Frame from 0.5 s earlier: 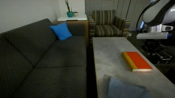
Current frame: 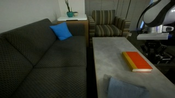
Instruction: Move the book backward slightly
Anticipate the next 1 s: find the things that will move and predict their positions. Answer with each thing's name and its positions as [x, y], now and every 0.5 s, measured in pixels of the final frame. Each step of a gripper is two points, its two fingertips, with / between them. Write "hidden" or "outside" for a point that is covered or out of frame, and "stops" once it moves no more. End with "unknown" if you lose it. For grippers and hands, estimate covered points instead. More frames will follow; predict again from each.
gripper: [154, 59]/[149, 58] [158, 58]/[144, 56] [158, 54]/[142, 52]

